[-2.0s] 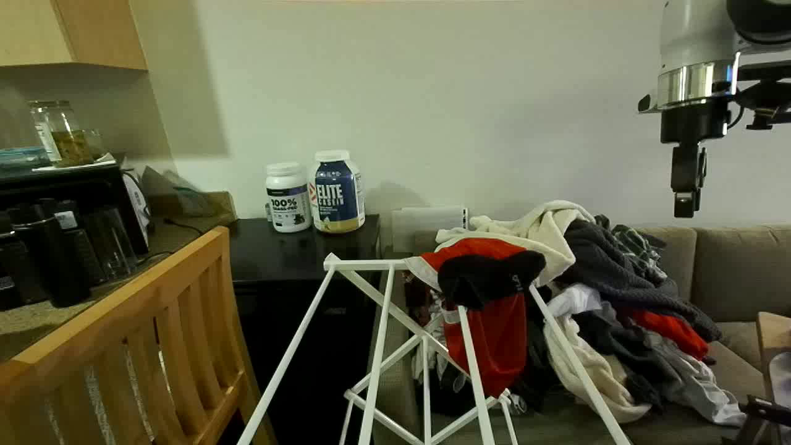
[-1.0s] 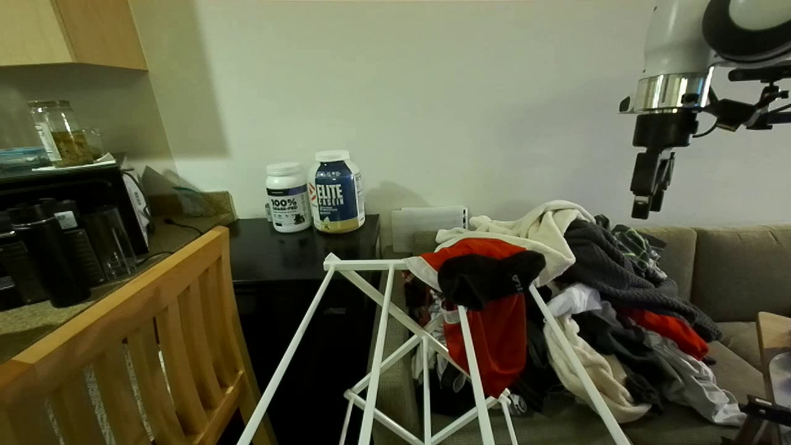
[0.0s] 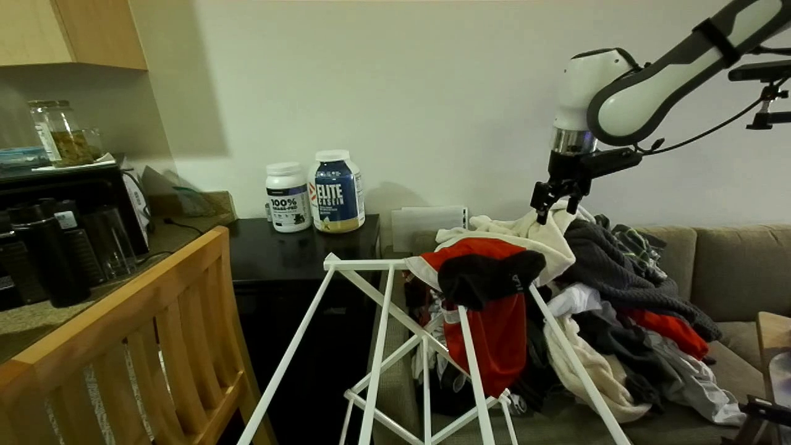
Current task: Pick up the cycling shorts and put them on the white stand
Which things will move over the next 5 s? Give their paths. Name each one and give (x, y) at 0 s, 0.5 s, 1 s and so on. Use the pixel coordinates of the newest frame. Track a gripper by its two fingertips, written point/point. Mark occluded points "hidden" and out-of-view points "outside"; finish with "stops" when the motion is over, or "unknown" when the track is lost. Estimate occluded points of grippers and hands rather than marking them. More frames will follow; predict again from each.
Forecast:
gripper: (570, 213)/(542, 223) (569, 205)/(539, 214) (576, 200)/(546, 209) (588, 197)/(558, 207) (606, 188)/(576, 197) (624, 189)/(593, 199) (631, 193)/(600, 203) (633, 193)/(602, 203) (627, 201)/(597, 210) (621, 211)/(592, 219) (630, 208)/(601, 216)

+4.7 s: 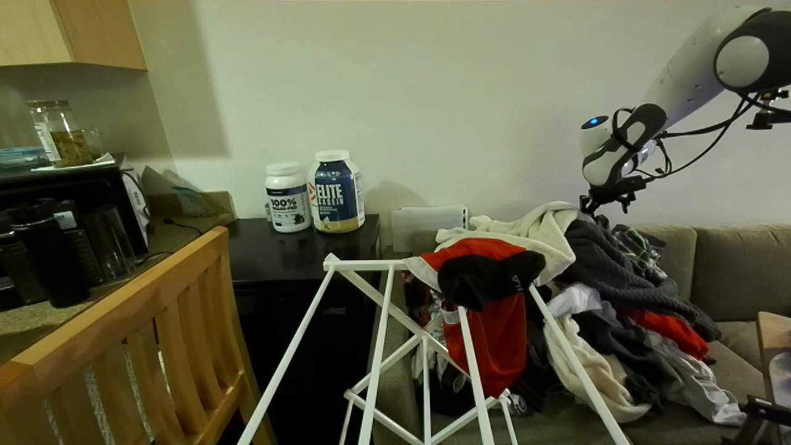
gripper: (624, 212)/(595, 219) (633, 205)/(604, 213) (644, 205)/(614, 213) (622, 214)/(592, 220) (606, 207)/(577, 211) (609, 209)/(580, 214) (619, 211)/(589, 216) (618, 216)/(589, 221) (612, 219)/(583, 224) (615, 221)/(587, 227) (611, 227)/(592, 231)

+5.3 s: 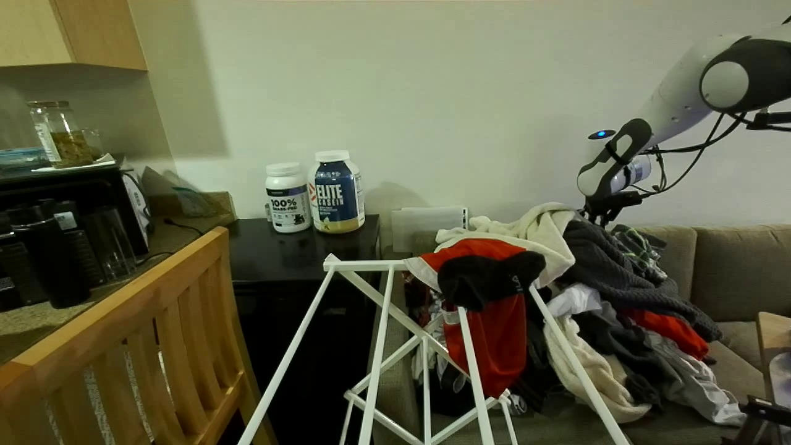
gray cycling shorts with green seams: (630, 245) (630, 245) (624, 240) (599, 223) (568, 203) (539, 190) (519, 195) (513, 201) (500, 197) (487, 184) (485, 165)
gripper: (603, 230)/(593, 232) (595, 230)/(594, 231) (581, 207)/(580, 208) (554, 176)/(553, 176) (527, 155)/(527, 155) (507, 136)/(506, 136) (499, 119)/(498, 118) (497, 112)/(497, 112) (488, 109)/(488, 108) (480, 87)/(479, 87) (490, 50)/(490, 49)

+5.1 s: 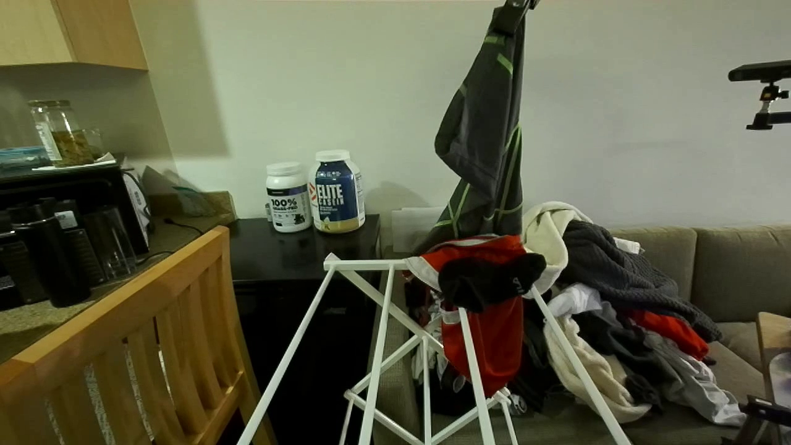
gray cycling shorts with green seams: (484, 159) (548, 161) (559, 220) (527, 315) stops
gripper: (502, 37)/(502, 36) outside (671, 35)/(700, 15) (626, 97)/(670, 68) (596, 131)/(610, 114) (590, 144)/(587, 140) (603, 167)/(591, 170) (618, 196)/(606, 201) (598, 220)/(581, 221) (560, 242)/(537, 240) (553, 255)/(527, 249)

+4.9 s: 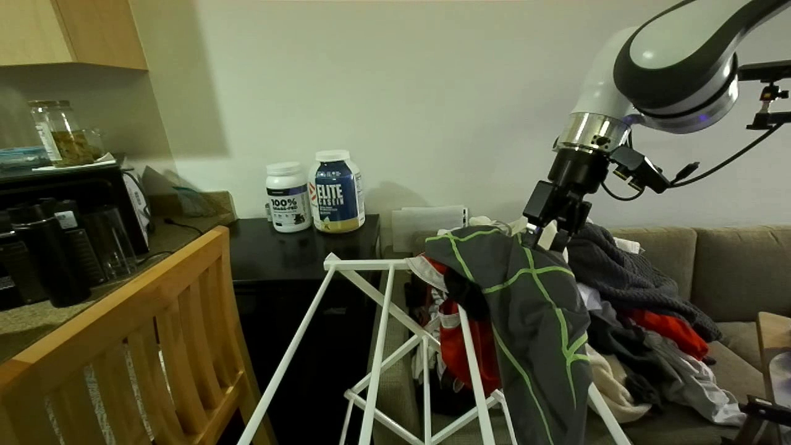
gray cycling shorts with green seams: (528, 315) (528, 315) (529, 314) (527, 313) (508, 269) (485, 238) (462, 209) (439, 193) (415, 191) (389, 192) (377, 202)
gripper: (554, 254)/(528, 249) (543, 255)/(528, 252) (536, 255)/(534, 255) (533, 252)/(532, 252) (513, 199)/(512, 199) (498, 158)/(496, 157) (470, 112)/(469, 111) (444, 94)/(442, 92) (408, 87)/(406, 85) (379, 78)/(377, 75) (368, 101)/(366, 99)

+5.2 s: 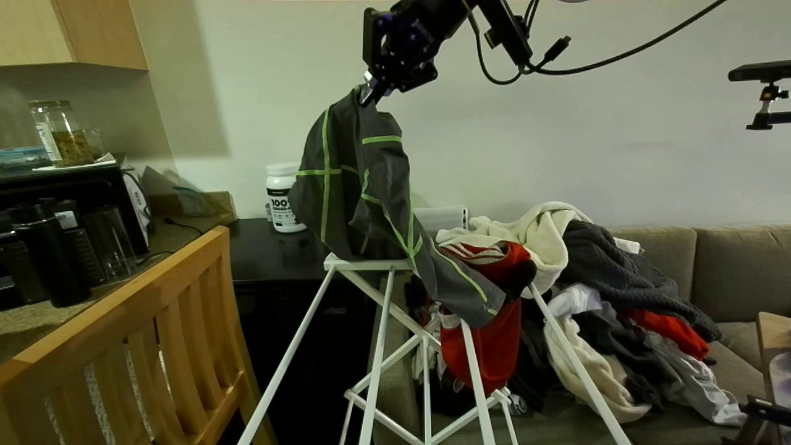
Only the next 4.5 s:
gray cycling shorts with green seams: (374, 206) (368, 206) (357, 204) (364, 277) (353, 313) (344, 318) stops
gripper: (365, 105)/(362, 104) (353, 106)/(351, 104) (340, 103)/(337, 101) (336, 105)/(325, 98) (350, 108)/(315, 86) (372, 115)/(325, 87) (456, 146)/(421, 136) (522, 148)/(492, 144) (584, 171)/(564, 175) (610, 175)/(608, 182)

